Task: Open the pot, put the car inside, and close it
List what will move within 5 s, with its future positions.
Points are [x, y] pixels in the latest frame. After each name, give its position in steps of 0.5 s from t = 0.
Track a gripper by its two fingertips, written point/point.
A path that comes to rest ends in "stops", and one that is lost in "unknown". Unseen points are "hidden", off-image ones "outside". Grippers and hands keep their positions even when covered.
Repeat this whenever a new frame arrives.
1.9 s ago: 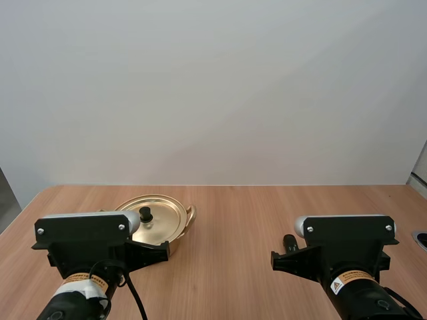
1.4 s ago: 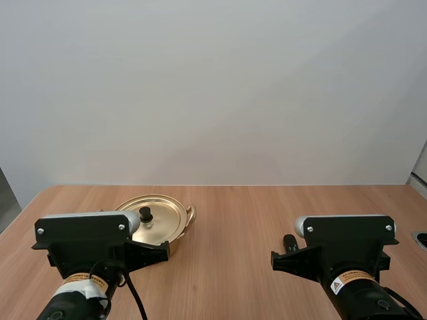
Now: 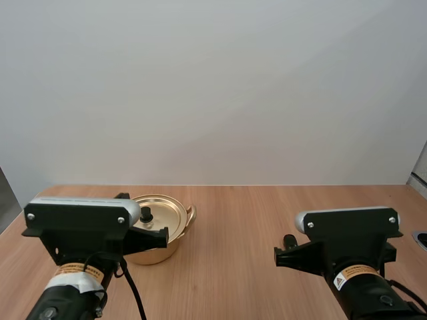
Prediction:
robot's left gripper: [127, 201]/[127, 201] [101, 138]/[101, 138] [90, 88]/[90, 88] [110, 67]/[110, 67] [132, 140]/[132, 140] [141, 192]/[161, 197] [136, 199]/[161, 205] [135, 206]/[161, 213] [133, 204]/[159, 211] [134, 209]/[160, 216] [139, 208]/[155, 213]
robot's right gripper: [316, 231]/[316, 231] [340, 160]/[340, 160] [334, 175]/[334, 175] [323, 193]/[323, 193] stops

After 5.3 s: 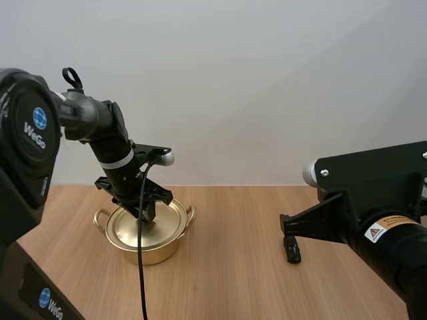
gold pot lid with black knob: [146, 222] [145, 211] [145, 201] [132, 53] hidden hidden hidden hidden hidden hidden hidden
robot's left gripper: [140, 215]/[154, 219] [142, 217]/[153, 220] [140, 191]/[151, 195] [125, 42]/[140, 47] outside outside outside outside outside outside outside
robot's right gripper: [323, 193]/[323, 193] [323, 193]/[323, 193] [323, 193]/[323, 193] [323, 193]/[323, 193] [323, 194]/[323, 194] [318, 164]/[318, 164] [308, 177]/[308, 177] [280, 240]/[303, 234] [279, 249]/[306, 241] [276, 245]/[303, 237] [275, 252]/[301, 244]

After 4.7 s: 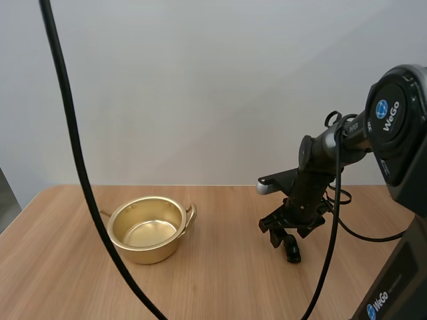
black toy car: [292, 249] [292, 249] [293, 231] [292, 195] [269, 107] [192, 113] [150, 171] [149, 215] [153, 230] [147, 235] [153, 237]
robot's right gripper: [275, 244]/[302, 236] [275, 251]/[301, 243] [282, 246]/[295, 241] [282, 189]/[296, 184] [261, 82]/[276, 78] [162, 95]/[176, 94] [123, 174]/[135, 166] [132, 218]/[142, 210] [138, 230]/[146, 221] [129, 238]/[137, 227] [137, 245]/[144, 234]

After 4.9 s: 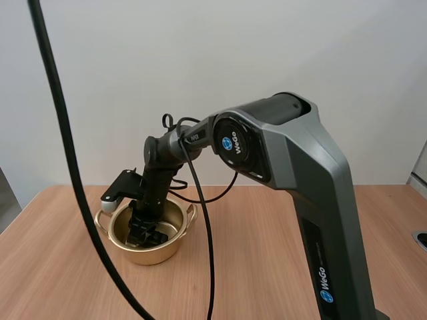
gold pot lid with black knob: hidden hidden hidden hidden hidden hidden [127, 116] [150, 201] [145, 214] [146, 218] [147, 220]
robot's left gripper: outside outside outside outside outside outside [129, 137]/[143, 140] [141, 196]/[153, 198] [139, 207]/[150, 209] [139, 212]/[151, 213] [142, 212]/[154, 214]
robot's right gripper: [137, 245]/[144, 234] [135, 246]/[145, 230] [121, 181]/[135, 164] [203, 56]/[204, 56] [310, 60]/[310, 60] [347, 104]/[347, 104] [340, 124]/[340, 124] [338, 127]/[338, 127] stops

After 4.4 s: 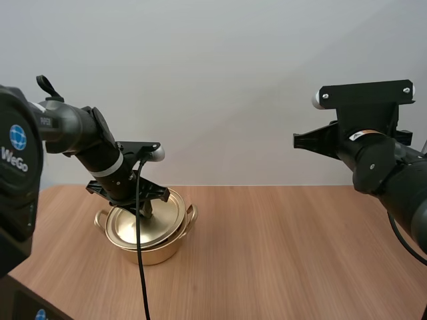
robot's left gripper: [139, 211]/[151, 213] [141, 212]/[152, 214] [136, 212]/[162, 215] [123, 151]/[152, 154] [94, 104]/[120, 102] [90, 139]/[117, 139] [78, 170]/[109, 170] [101, 204]/[129, 204] [97, 224]/[124, 221] [98, 228]/[125, 225] [112, 226]/[138, 225]

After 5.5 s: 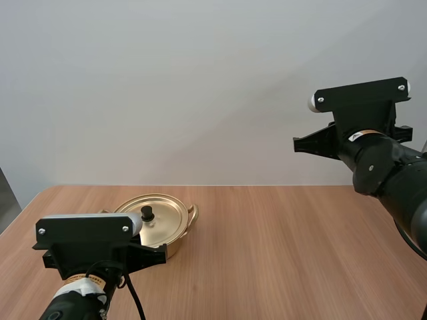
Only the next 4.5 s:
robot's left gripper: [112, 226]/[138, 225] [119, 226]/[132, 225] [125, 225]/[125, 225] stops
robot's right gripper: [337, 129]/[337, 129] [337, 129]/[337, 129] [339, 126]/[339, 126] [319, 122]/[319, 122] [302, 178]/[302, 178] [300, 194]/[300, 194] [312, 191]/[312, 191] [306, 201]/[306, 201] [304, 210]/[304, 210] [303, 236]/[303, 236]

